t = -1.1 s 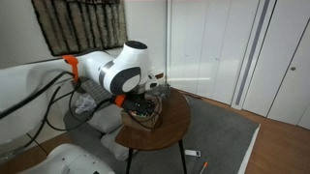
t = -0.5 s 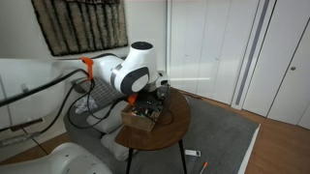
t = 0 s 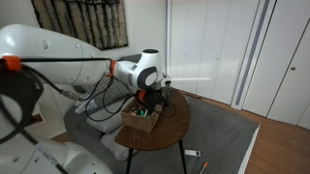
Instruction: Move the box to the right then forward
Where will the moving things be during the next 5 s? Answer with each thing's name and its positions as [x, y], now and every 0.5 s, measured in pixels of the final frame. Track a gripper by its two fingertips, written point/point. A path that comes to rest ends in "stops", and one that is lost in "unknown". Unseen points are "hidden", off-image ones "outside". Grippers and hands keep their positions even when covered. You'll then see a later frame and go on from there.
cardboard box of markers: [141, 114] [141, 114] [141, 114] [142, 114] [155, 121] [162, 123] [170, 120] [174, 117] [178, 114] [180, 109] [181, 105]
gripper: [164, 110]/[151, 107] [166, 112]/[153, 108] [161, 113]/[153, 111] [156, 113]/[155, 113] [174, 122]/[173, 121] [177, 124]/[176, 124] [186, 120]/[185, 119] [195, 115]/[194, 115] [196, 115]/[195, 115] [196, 109]/[195, 108] [198, 106]/[197, 106]

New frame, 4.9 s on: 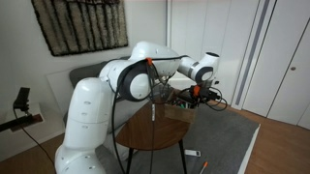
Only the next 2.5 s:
cardboard box of markers: [181, 105] [181, 102] [181, 99] stops
gripper: [197, 106]/[197, 106] [197, 103]/[196, 103] [194, 100]/[193, 100] [193, 100]/[192, 99] [197, 98]/[190, 95] [193, 93]/[180, 90]

